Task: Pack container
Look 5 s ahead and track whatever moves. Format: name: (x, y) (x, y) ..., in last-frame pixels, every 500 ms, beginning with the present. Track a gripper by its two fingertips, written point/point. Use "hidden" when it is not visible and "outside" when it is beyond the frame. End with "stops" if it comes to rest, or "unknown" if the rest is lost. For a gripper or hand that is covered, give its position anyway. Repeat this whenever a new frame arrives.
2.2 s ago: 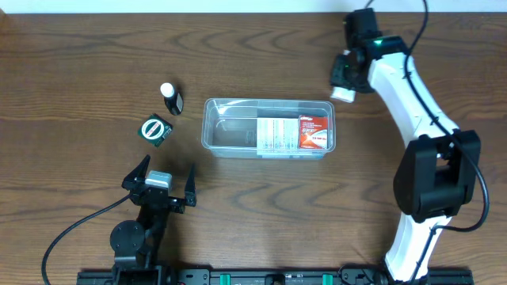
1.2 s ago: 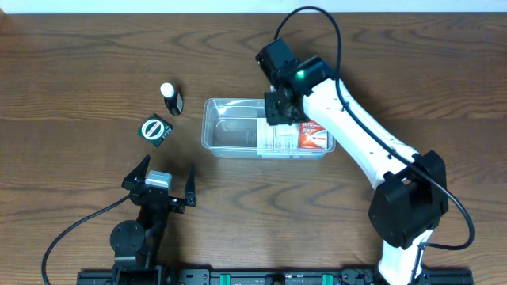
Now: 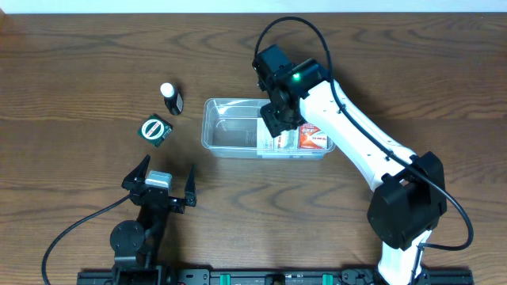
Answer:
robot's right gripper: (274, 126)/(294, 117) (276, 118)/(295, 106) (273, 110)/(281, 107) (272, 108)/(275, 107) (273, 117)/(274, 116) (273, 121)/(275, 120) (272, 120)/(276, 119) (273, 120)/(276, 119) (273, 119)/(275, 118) (283, 77)/(307, 72) (366, 67)/(408, 73)

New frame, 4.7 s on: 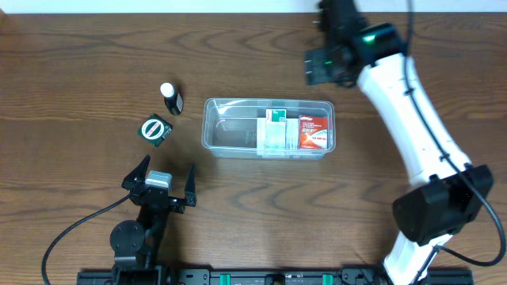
robot's left gripper: (150, 156)/(192, 165) (150, 156)/(192, 165) (150, 156)/(192, 165) (147, 152)/(190, 161) (124, 147)/(171, 149) (140, 153)/(182, 156) (110, 134)/(153, 124) (132, 138)/(170, 133) (129, 123)/(165, 125) (134, 122)/(167, 133) (136, 126)/(168, 136)
robot's right gripper: (318, 72)/(351, 70) (390, 66)/(433, 76) (407, 68)/(449, 80) stops

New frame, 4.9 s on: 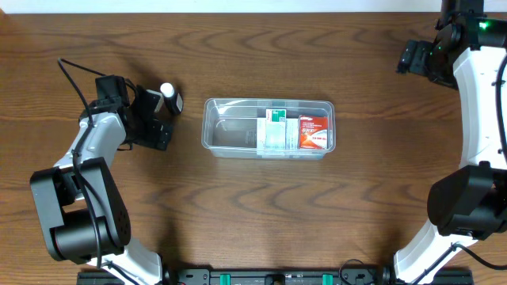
small dark green box with white circle: (155, 130) (155, 130) (155, 130) hidden (157, 129) (155, 124) hidden hidden (205, 100) hidden hidden
robot's left gripper: (136, 126)/(168, 136) (130, 117)/(162, 130) (133, 118)/(164, 132) (141, 119)/(171, 132) (144, 128)/(165, 136) (145, 128)/(163, 134) (129, 106)/(151, 110) (150, 89)/(173, 95) (196, 96)/(217, 104) (225, 106)/(245, 114) (225, 112)/(245, 118)

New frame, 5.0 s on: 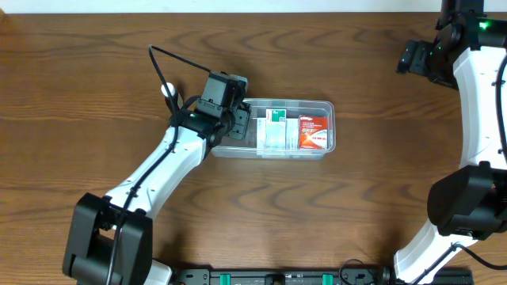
robot's left gripper: (225, 112)/(245, 118) (222, 115)/(247, 120) (221, 103)/(255, 110) (182, 72)/(221, 72) (112, 66)/(153, 57) (130, 83)/(166, 79) (141, 81)/(176, 78) (153, 93)/(185, 91) (161, 92)/(171, 91) (162, 92)/(170, 91) (153, 81)/(162, 79)

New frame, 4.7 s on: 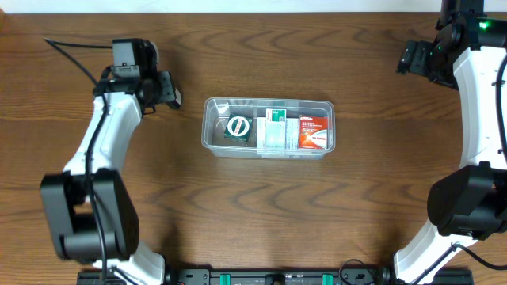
dark bottle with white cap: (170, 93) hidden hidden hidden (214, 127) stops
robot's left gripper: (159, 85)/(167, 84) (168, 89)/(176, 89) (192, 94)/(202, 95) (213, 111)/(222, 112) (211, 120)/(219, 121) (208, 114)/(226, 116) (203, 111)/(231, 114) (189, 76)/(231, 79) (173, 76)/(220, 79) (100, 113)/(160, 112) (93, 138)/(144, 132)

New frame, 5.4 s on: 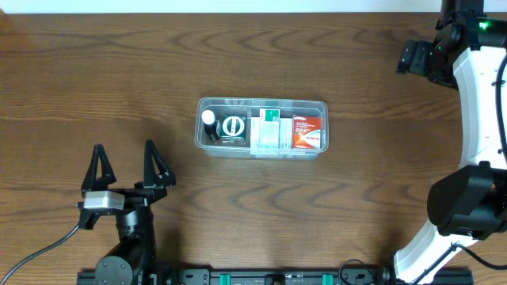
robot's left gripper: (100, 145)/(147, 141) (108, 153)/(151, 142) (124, 175)/(163, 164) stops
robot's right gripper: (406, 68)/(449, 80) (406, 68)/(449, 80) (406, 68)/(449, 80) (406, 68)/(449, 80) (406, 68)/(449, 81) (406, 68)/(449, 80) (406, 41)/(448, 56) (395, 64)/(442, 72) (378, 130)/(424, 129) (363, 154)/(405, 151) (366, 162)/(408, 160)

